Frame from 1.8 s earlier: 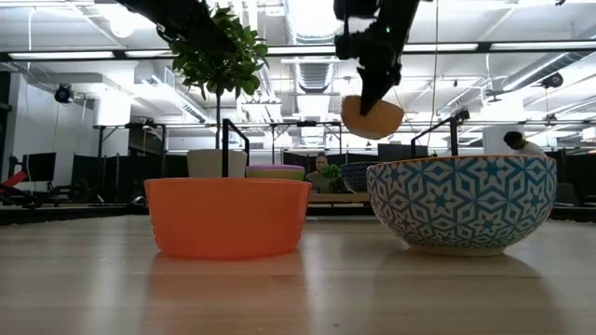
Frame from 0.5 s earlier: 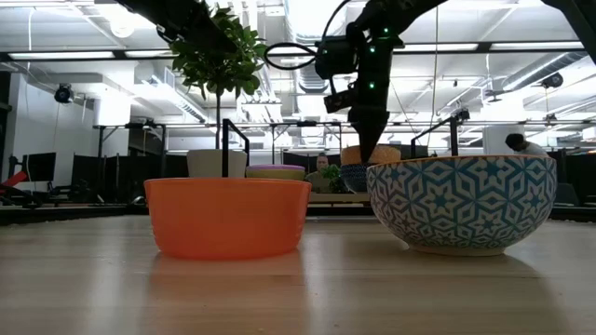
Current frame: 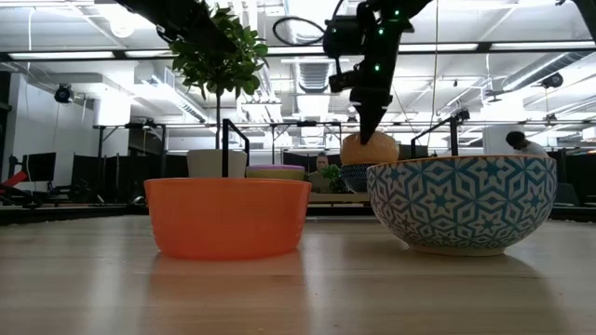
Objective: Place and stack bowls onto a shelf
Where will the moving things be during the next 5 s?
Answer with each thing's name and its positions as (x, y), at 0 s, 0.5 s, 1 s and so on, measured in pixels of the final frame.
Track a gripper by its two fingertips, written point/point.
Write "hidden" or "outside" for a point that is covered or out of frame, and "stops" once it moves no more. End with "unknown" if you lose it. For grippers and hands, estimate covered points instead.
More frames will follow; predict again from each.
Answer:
orange patterned ceramic bowl: (370, 151) (368, 154) (368, 154) (370, 157) (371, 160) (371, 160) (371, 163) stops
robot's left gripper: (235, 50)/(235, 50) (235, 50)/(235, 50) (235, 50)/(235, 50) (235, 50)/(235, 50) (234, 51)/(234, 51) (235, 49)/(235, 49) (236, 49)/(236, 49) (235, 49)/(235, 49) (235, 49)/(235, 49) (245, 37)/(245, 37) (192, 93)/(192, 93)
robot's right gripper: (364, 144)/(364, 143) (361, 149)/(363, 148) (340, 126)/(343, 127) (340, 151)/(340, 151) (342, 130)/(342, 130) (365, 139)/(365, 139) (366, 141)/(366, 141) (365, 141)/(365, 141) (345, 119)/(345, 119) (356, 71)/(356, 71) (361, 59)/(361, 59)

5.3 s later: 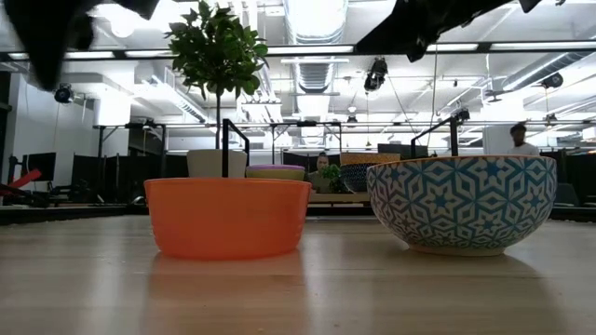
yellow plastic bowl: hidden hidden hidden (3, 194) (212, 92) (279, 104) (277, 145) (276, 157) (277, 172) stops
robot's left gripper: (59, 91)/(59, 91) outside outside outside (206, 48)/(206, 48) (281, 96)/(281, 96) (276, 142)/(276, 142) (275, 148)/(275, 148) (277, 144)/(277, 146) (304, 77)/(306, 76) (273, 17)/(272, 14)
robot's right gripper: (356, 49)/(356, 49) (355, 46)/(355, 46) (358, 36)/(358, 36) (370, 48)/(370, 48) (387, 60)/(387, 60) (396, 67)/(396, 67) (402, 70)/(402, 70) (403, 73)/(403, 73) (403, 73)/(403, 73) (399, 71)/(399, 71) (381, 32)/(381, 32)

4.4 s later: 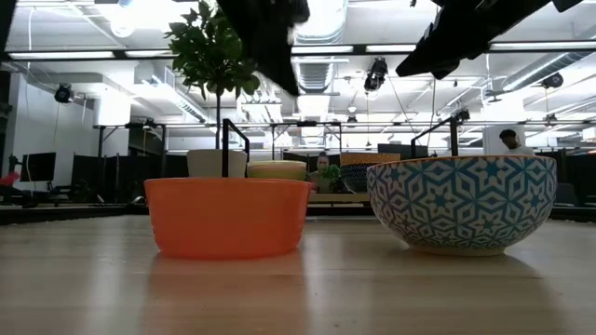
blue star-patterned bowl: (462, 204) (462, 204) (462, 204) (462, 204) (462, 204) (461, 203) (411, 129) (368, 95) (364, 121) (370, 147) (371, 155)
robot's left gripper: (293, 96)/(295, 96) (287, 21)/(286, 19) (232, 13)/(230, 8) (222, 18)/(219, 13) (223, 22)/(221, 17) (223, 22)/(221, 17) (223, 20)/(221, 15) (224, 19)/(221, 14) stops
robot's right gripper: (399, 71)/(399, 71) (386, 36)/(386, 36) (359, 47)/(359, 47) (370, 70)/(367, 81) (415, 155)/(404, 164) (418, 205)/(416, 206) (408, 146)/(408, 147) (358, 103)/(358, 103) (380, 131)/(380, 131) (377, 145)/(377, 145) (370, 146)/(373, 147)

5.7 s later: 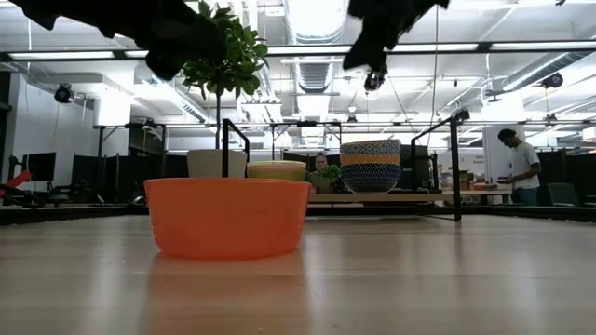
orange plastic bowl: (227, 218) (227, 218) (227, 218) (227, 218) (197, 219) (261, 116) (287, 114) (284, 123) (282, 132) (279, 144) (277, 167)
robot's left gripper: (227, 46)/(226, 37) (215, 99)/(215, 89) (211, 170)/(209, 165) (209, 208)/(209, 209) (210, 212)/(211, 212) (248, 133)/(248, 133) (266, 115)/(266, 115) (245, 114)/(245, 114) (250, 125)/(250, 125) (254, 130)/(254, 130) (252, 129)/(261, 129)
robot's right gripper: (345, 66)/(344, 69) (385, 25)/(380, 31) (408, 58)/(403, 64) stops

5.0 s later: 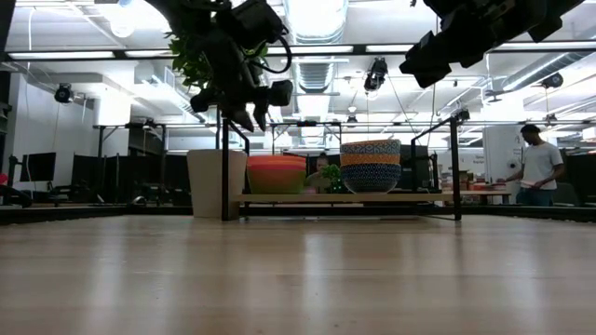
red patterned ceramic bowl: hidden hidden hidden hidden hidden hidden hidden hidden (369, 119) (367, 136) (367, 144)
robot's left gripper: (253, 129)/(262, 128) (274, 111)/(284, 111) (290, 94)/(290, 92) (268, 72)/(267, 68) (236, 63)/(234, 58) (231, 76)/(229, 71) (232, 76)/(229, 71) (228, 83)/(227, 81) (227, 84)/(226, 82) (227, 84)/(226, 82) (209, 92)/(206, 90)
robot's right gripper: (409, 61)/(402, 66) (409, 61)/(403, 66) (417, 71)/(414, 76) (476, 60)/(471, 68) (572, 112)/(552, 128) outside outside (379, 97)/(379, 98) (389, 119)/(389, 119) (385, 132)/(386, 132) (373, 96)/(375, 98)

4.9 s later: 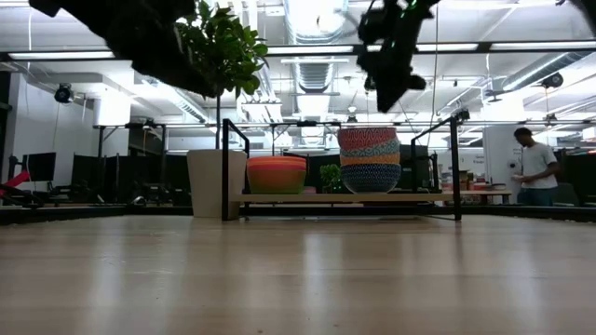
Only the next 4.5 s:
robot's left gripper: (217, 94)/(215, 92) (195, 54)/(192, 48) (181, 53)/(177, 46) (166, 41)/(162, 32) (153, 60)/(150, 52) (153, 85)/(151, 75) stops
robot's right gripper: (381, 114)/(384, 115) (365, 57)/(366, 59) (406, 51)/(404, 54) (464, 61)/(458, 64) (486, 53)/(479, 56) (503, 73)/(494, 76) (493, 81)/(485, 85) stops

